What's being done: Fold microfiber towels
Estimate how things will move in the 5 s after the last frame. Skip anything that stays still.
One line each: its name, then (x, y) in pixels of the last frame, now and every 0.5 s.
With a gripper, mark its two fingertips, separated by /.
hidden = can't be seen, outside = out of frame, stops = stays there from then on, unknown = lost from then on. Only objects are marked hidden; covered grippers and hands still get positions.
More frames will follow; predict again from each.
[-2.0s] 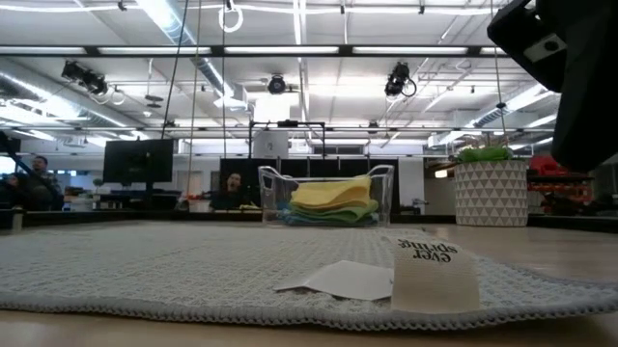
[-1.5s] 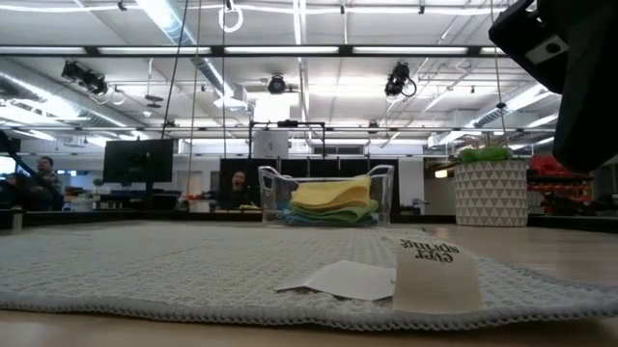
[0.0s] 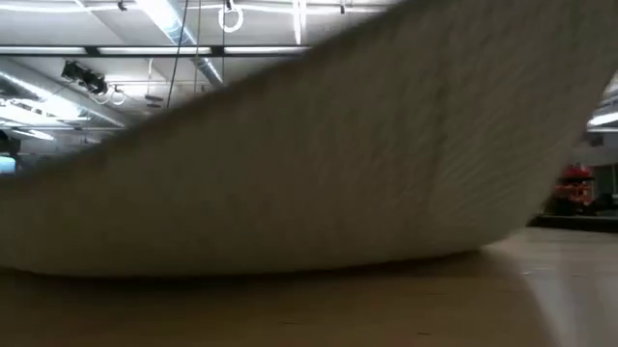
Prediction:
light gray waffle-weave towel: (333, 162) (312, 199) (294, 226) (283, 232) (280, 234) (280, 238) (280, 238) (284, 238) (300, 236) (309, 235) (318, 234)
robot's left gripper: outside (68, 66)/(68, 67) (98, 158)/(98, 158) (115, 182)/(115, 182) (130, 182)/(130, 182) (125, 190)/(128, 196) (138, 201)/(137, 202) (150, 217)/(150, 217) (135, 232)/(135, 232) (167, 220)/(167, 220) (190, 201)/(190, 201)
robot's right gripper: outside (488, 62)/(488, 62) (461, 143)/(461, 143) (452, 184)/(452, 184) (459, 203)/(459, 203) (451, 208)/(455, 205) (433, 155)/(435, 155) (457, 236)/(458, 236) (461, 207)/(462, 207) (419, 188)/(419, 189) (443, 233)/(443, 234)

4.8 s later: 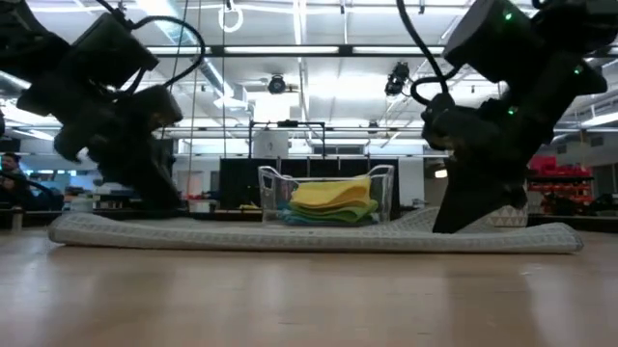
light gray waffle-weave towel: (311, 235) (328, 232) (325, 233) (302, 237) (286, 243) (285, 245) (285, 245) (285, 245) (285, 245) (288, 241) (322, 260)
robot's left gripper: (175, 210)/(175, 210) (201, 205)/(201, 205) (188, 234)/(188, 235) (155, 241)/(155, 241) (139, 242)/(139, 242) (113, 242)/(112, 242) (95, 246)/(94, 246) (66, 250)/(62, 250) (53, 252)/(47, 252) (49, 233)/(43, 232) (96, 169)/(85, 167)
robot's right gripper: (437, 236)/(438, 236) (428, 212)/(428, 213) (388, 161)/(388, 161) (428, 200)/(428, 200) (407, 230)/(408, 230) (356, 163)/(356, 163) (332, 130)/(332, 131) (207, 130)/(226, 146) (199, 254)/(219, 232) (224, 267)/(225, 264) (521, 157)/(515, 157)

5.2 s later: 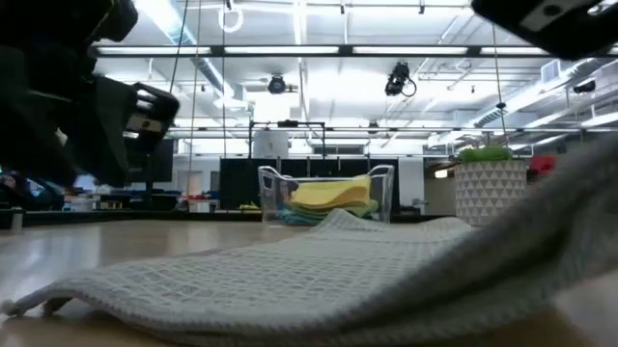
light gray waffle-weave towel: (343, 275) (348, 210) (363, 166) (419, 200) (420, 216) (413, 229) (411, 232) (409, 232) (399, 230) stops
robot's left gripper: (117, 180)/(75, 179) (96, 278)/outside (103, 173)/(38, 175) (112, 158)/(105, 157) (159, 160)/(158, 160) (180, 164)/(180, 164) (199, 170)/(199, 169) (217, 167)/(217, 167) (229, 165)/(228, 165) (291, 189)/(281, 192) (325, 235)/(312, 251)
robot's right gripper: outside (600, 102)/(590, 106) outside (435, 106)/(436, 107) (439, 150)/(440, 150) (436, 173)/(439, 173) (411, 147)/(421, 150) (383, 227)/(384, 228) (346, 198)/(347, 198) (385, 133)/(387, 137) (405, 123)/(405, 129)

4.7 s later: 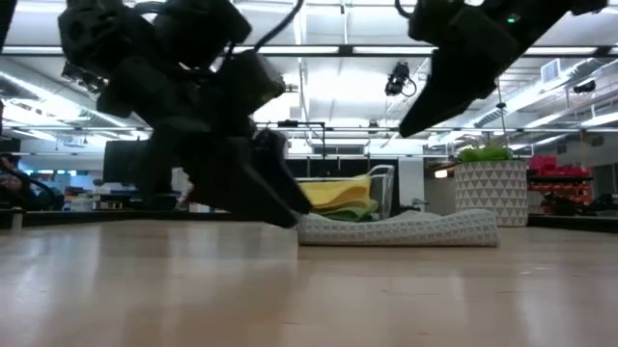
light gray waffle-weave towel: (399, 230) (400, 230) (393, 223) (393, 220) (396, 217) (396, 200) (383, 182) (365, 197) (352, 206) (352, 217) (351, 222)
robot's left gripper: (308, 208)/(289, 220) (321, 241)/(317, 246) (329, 198)/(328, 198) (333, 188)/(333, 189) (336, 185)/(335, 185) (288, 144)/(280, 136) (225, 140)/(215, 125) (220, 147)/(209, 135) (218, 148)/(209, 137) (221, 149)/(214, 139) (232, 170)/(230, 168)
robot's right gripper: (397, 129)/(398, 134) (412, 122)/(407, 129) (416, 190)/(403, 178) (405, 227)/(400, 210) (407, 221)/(407, 218) (410, 167)/(410, 167) (379, 146)/(379, 146) (356, 166)/(356, 166) (348, 179)/(348, 179) (353, 175)/(356, 175) (353, 174)/(355, 182)

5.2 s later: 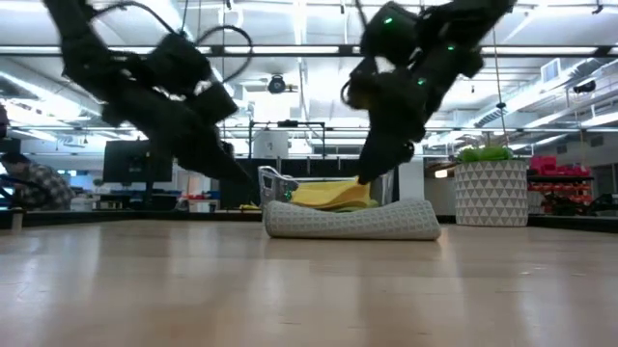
light gray waffle-weave towel: (351, 222) (352, 222) (356, 220) (360, 218) (362, 216) (362, 214) (373, 217) (385, 221) (391, 223) (396, 224) (400, 226)
robot's left gripper: (252, 184)/(246, 180) (284, 211)/(276, 214) (284, 211)/(278, 213) (298, 199)/(298, 199) (301, 195)/(301, 195) (308, 185)/(308, 185) (312, 196)/(312, 196) (311, 192)/(314, 191) (307, 198)/(306, 198) (301, 179)/(301, 179) (285, 186)/(285, 186)
robot's right gripper: (357, 177)/(360, 187) (372, 105)/(375, 121) (373, 107)/(376, 122) (389, 141)/(400, 157) (404, 195)/(427, 207) (408, 190)/(409, 191) (421, 204)/(423, 205) (439, 214)/(441, 214) (436, 227)/(437, 227) (461, 228)/(461, 228) (426, 150)/(440, 164)

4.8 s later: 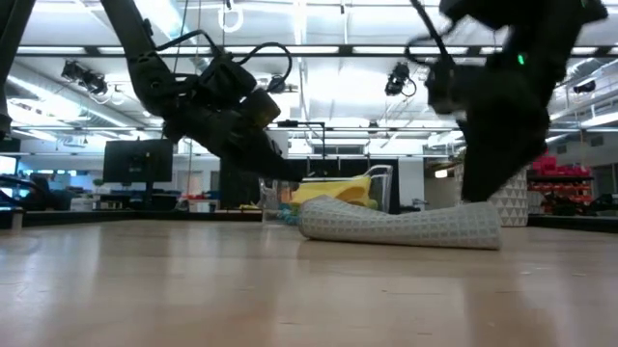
light gray waffle-weave towel: (400, 226) (400, 226) (400, 226) (403, 226) (406, 226) (410, 226) stops
robot's left gripper: (302, 180)/(302, 179) (279, 193)/(279, 193) (304, 212)/(303, 212) (320, 231)/(320, 231) (317, 237)/(316, 237) (317, 237)/(316, 237) (297, 189)/(297, 189) (336, 190)/(335, 190) (334, 208)/(334, 208) (324, 188)/(324, 188) (319, 181)/(299, 193)
robot's right gripper: (468, 210)/(476, 212) (371, 181)/(384, 193) (367, 209)/(372, 215) (371, 216)/(371, 217) (380, 213)/(381, 214) (378, 203)/(385, 208) (372, 205)/(373, 206) (366, 223)/(367, 223) (368, 222)/(368, 222) (372, 224)/(372, 224) (374, 225)/(374, 225)

